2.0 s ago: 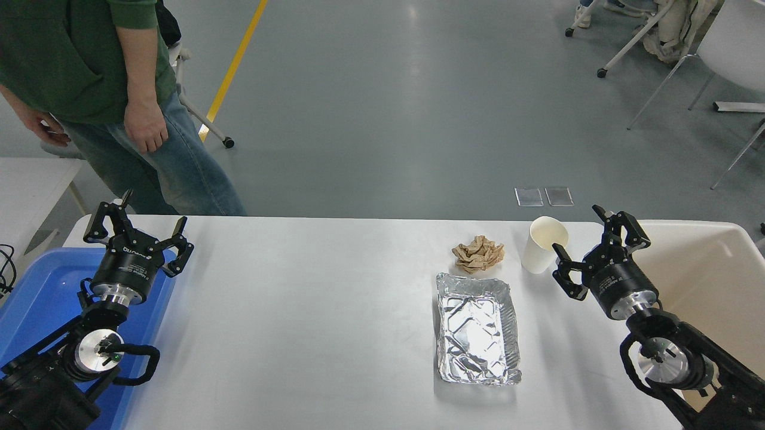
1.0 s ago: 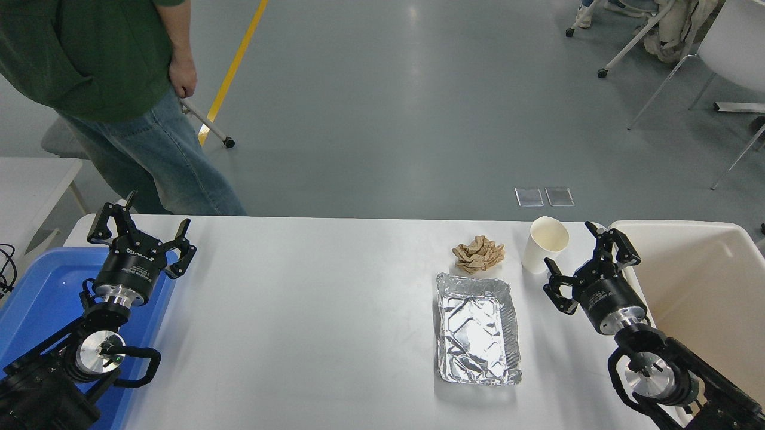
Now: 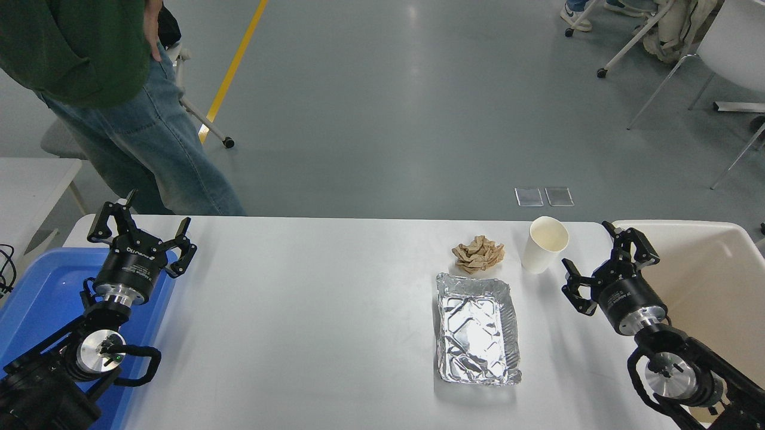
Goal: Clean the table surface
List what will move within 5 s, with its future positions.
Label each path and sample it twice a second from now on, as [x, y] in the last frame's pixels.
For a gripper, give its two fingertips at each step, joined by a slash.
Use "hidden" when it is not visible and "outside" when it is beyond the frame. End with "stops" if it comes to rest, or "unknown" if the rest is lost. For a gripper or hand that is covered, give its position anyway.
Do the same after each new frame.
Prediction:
robot's right gripper: [610, 220]/[573, 254] [600, 224]/[572, 265] [579, 220]/[576, 265] [580, 209]/[591, 245] [579, 223]/[606, 245] [576, 233]/[610, 249] [545, 234]/[581, 244] [538, 226]/[577, 233] [535, 226]/[576, 228] [545, 226]/[587, 226] [544, 234]/[580, 234]

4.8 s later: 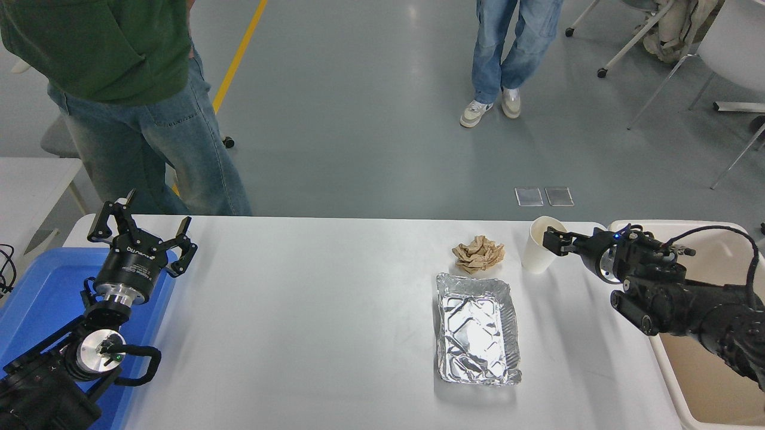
white paper cup: [544, 245] [545, 246] [547, 244] [548, 238] [555, 226] [584, 210] [628, 196] [687, 207] [725, 234] [738, 259] [739, 282]
robot's right gripper: [544, 232]/[586, 231] [550, 234]/[567, 235] [562, 230]/[562, 230] [558, 229]/[558, 229] [569, 212]/[569, 212] [598, 198]/[598, 198] [654, 177]/[654, 177] [718, 195]/[718, 195] [757, 230]/[757, 230] [764, 253]/[764, 253] outside

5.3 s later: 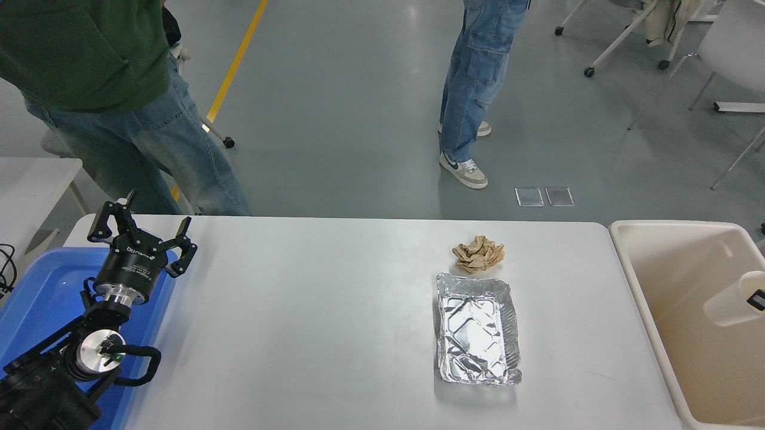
robot's right gripper: outside [746, 289]/outside [747, 285]/outside [756, 281]/outside outside outside outside [742, 203]/[699, 240] [681, 201]/[632, 231] [650, 202]/[602, 230] [642, 196]/[594, 224]

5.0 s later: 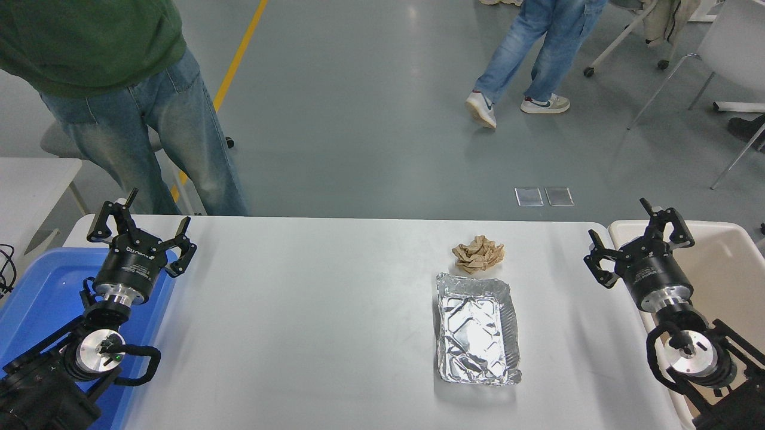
robot's right gripper: [641, 196]/[593, 224] [583, 194]/[562, 236] [540, 224]/[553, 260] [515, 289]/[546, 306] [500, 322]/[536, 326] [488, 326]/[524, 326] [477, 322]/[513, 322] [478, 314]/[514, 315] [472, 320]/[509, 314] [480, 318]/[514, 313] [489, 319]/[507, 316]

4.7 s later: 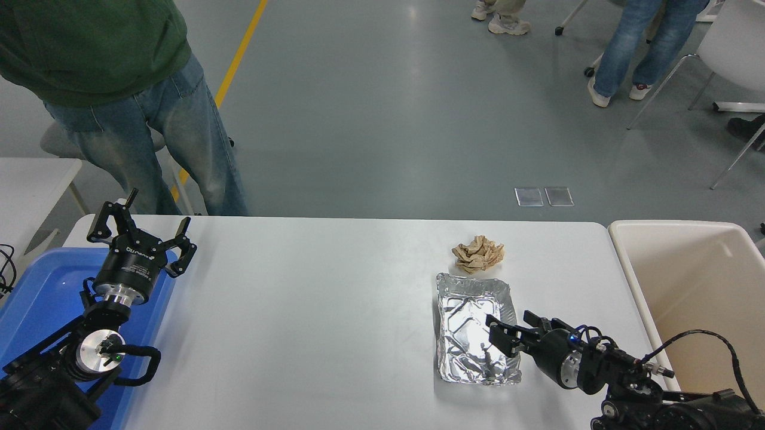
aluminum foil tray: [477, 330] [476, 331] [476, 335] [487, 330] [521, 311] [564, 287] [595, 263] [622, 248] [654, 247] [689, 260] [711, 277]
robot's right gripper: [484, 318]/[513, 314] [486, 324]/[503, 321] [495, 324]/[495, 324] [504, 315]/[504, 315] [540, 297]/[540, 297] [588, 271]/[588, 271] [619, 245]/[619, 245] [638, 234]/[638, 234] [686, 240]/[686, 240] [716, 262]/[716, 262] [741, 281]/[741, 281]

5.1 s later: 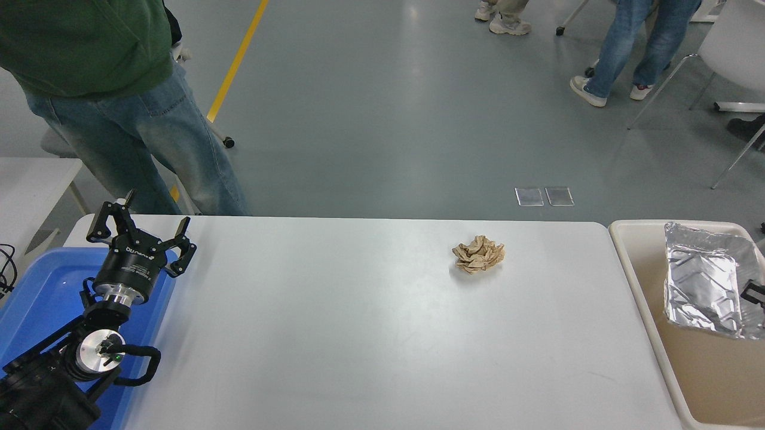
aluminum foil tray: [716, 281] [737, 284] [745, 289] hidden hidden hidden hidden hidden hidden hidden hidden
robot's right gripper: [745, 284]/[745, 284] outside outside outside outside outside outside outside [764, 187]/[721, 228] [683, 171]/[640, 210] [632, 187]/[593, 226]

